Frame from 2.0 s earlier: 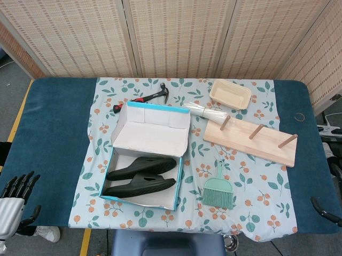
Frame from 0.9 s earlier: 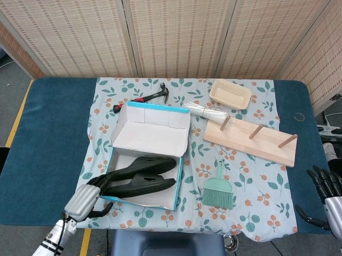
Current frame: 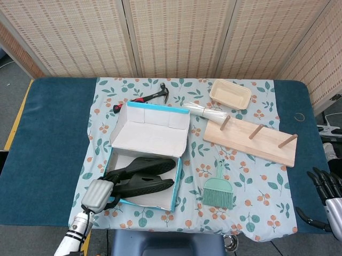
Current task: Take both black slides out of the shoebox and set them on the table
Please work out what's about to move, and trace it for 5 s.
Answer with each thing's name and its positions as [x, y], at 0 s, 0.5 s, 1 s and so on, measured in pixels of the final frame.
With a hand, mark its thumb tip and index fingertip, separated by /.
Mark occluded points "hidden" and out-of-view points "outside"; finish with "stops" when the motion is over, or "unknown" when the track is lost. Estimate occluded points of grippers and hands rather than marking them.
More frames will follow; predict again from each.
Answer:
black slide sandal: [142, 168] [144, 169] [146, 170] [148, 168] [150, 166] [150, 166] [152, 163] [147, 162] [131, 153] [87, 140] [47, 147]
black slide sandal: [138, 186] [142, 187] [145, 189] [147, 186] [150, 184] [151, 185] [151, 182] [150, 172] [151, 168] [154, 170] [154, 171]
blue and white shoebox: [145, 156] [148, 156] [150, 155] [151, 152] [153, 149] [153, 149] [154, 147] [154, 150] stops
left robot hand: [119, 195]/[125, 172] [123, 196]/[130, 176] [127, 196]/[132, 181] [129, 194]/[135, 176] [132, 193]/[138, 173] [132, 197]/[140, 176] [133, 194]/[138, 173] [126, 189]/[124, 164] [109, 179]/[104, 154] [72, 168]/[66, 146] [39, 172]/[32, 151]
right robot hand: [297, 207]/[308, 172] [297, 207]/[308, 172] [296, 208]/[307, 172] [295, 208]/[306, 173] [295, 208]/[305, 173] [293, 208]/[302, 173] [292, 209]/[301, 174] [291, 210]/[299, 175] [290, 210]/[299, 175] stops

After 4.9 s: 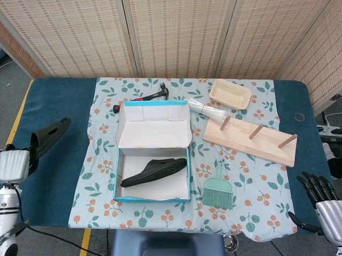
black slide sandal: [43, 143] [58, 159] [63, 166] [62, 168] [66, 172] stops
black slide sandal: [154, 171] [154, 171] [154, 171] [154, 171] [154, 171] [154, 171] [154, 171] [154, 172] [154, 173] [146, 171] [146, 170]
blue and white shoebox: [153, 151] [153, 151] [153, 151] [153, 151] [153, 151] [153, 151] [153, 151] [154, 151] [154, 151] [147, 153] [146, 153]
left robot hand: [35, 168]/[28, 149] [48, 184]/[45, 154] [53, 187]/[50, 154] [48, 190]/[50, 154] [74, 189]/[72, 156] [119, 189]/[123, 156] [146, 189]/[149, 159] [142, 187]/[145, 165] [137, 184]/[138, 164] [130, 180]/[130, 163] [130, 178]/[129, 163]
right robot hand: [289, 212]/[298, 177] [288, 213]/[296, 178] [287, 214]/[295, 179] [288, 213]/[296, 178] [287, 214]/[294, 179] [287, 214]/[295, 178] [292, 214]/[300, 178] [293, 215]/[301, 179] [291, 215]/[299, 178] [284, 216]/[290, 179] [245, 218]/[240, 184]

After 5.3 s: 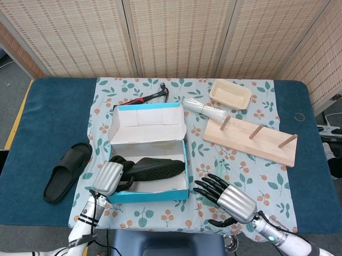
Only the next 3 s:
black slide sandal: [67, 172] [67, 172] [67, 172] [67, 172] [67, 172] [72, 175] [74, 177]
black slide sandal: [149, 170] [146, 164] [122, 142] [90, 131] [61, 133] [72, 137] [75, 140]
left robot hand: [133, 178]/[132, 163] [130, 173]/[128, 157] [107, 156]/[104, 139] [80, 147]/[77, 126] [60, 147]/[58, 122] [72, 163]/[71, 134] [63, 187]/[61, 156]
right robot hand: [209, 221]/[193, 189] [199, 219]/[183, 189] [227, 214]/[218, 180] [258, 219]/[254, 182] [278, 232]/[277, 193] [280, 232]/[279, 193] [288, 223]/[294, 186]

